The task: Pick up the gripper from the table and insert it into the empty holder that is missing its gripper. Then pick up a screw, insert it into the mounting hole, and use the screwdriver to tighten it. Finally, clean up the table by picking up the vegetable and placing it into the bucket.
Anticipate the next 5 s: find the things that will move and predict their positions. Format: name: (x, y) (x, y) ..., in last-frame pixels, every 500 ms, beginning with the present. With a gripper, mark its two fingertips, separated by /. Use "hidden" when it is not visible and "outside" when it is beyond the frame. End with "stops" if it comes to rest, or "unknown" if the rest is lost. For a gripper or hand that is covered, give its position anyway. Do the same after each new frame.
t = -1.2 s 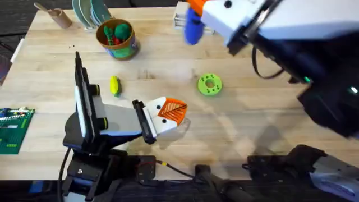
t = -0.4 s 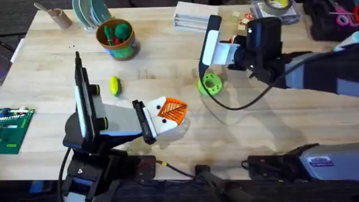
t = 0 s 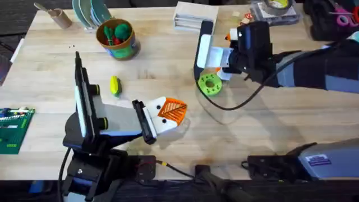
left gripper: (186, 104)/(187, 106) (183, 97)/(191, 114) (179, 90)/(195, 122) (130, 81)/(161, 95) (100, 82)/(136, 83) (88, 79)/(127, 74) (85, 77)/(126, 67) (87, 83)/(125, 72) (91, 84)/(125, 74) (100, 86)/(128, 78) (109, 85)/(121, 82)
right gripper: (217, 70)/(225, 38) (212, 50)/(235, 17) (218, 18)/(250, 0) (217, 18)/(250, 0) (215, 22)/(250, 2) (214, 29)/(250, 7) (213, 33)/(249, 10) (214, 30)/(249, 8) (215, 23)/(250, 2) (216, 15)/(251, 0) (216, 15)/(251, 0)

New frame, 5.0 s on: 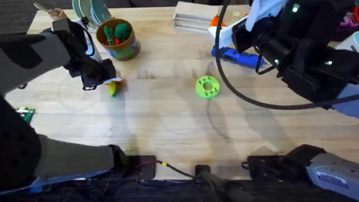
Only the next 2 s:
yellow and green toy corn: (113, 86) (110, 79) (95, 38) (108, 34) (108, 39)
left gripper: (109, 85)/(121, 82) (105, 75)/(117, 72) (89, 35)/(99, 31) (101, 33)/(111, 28) (89, 28)/(112, 17)

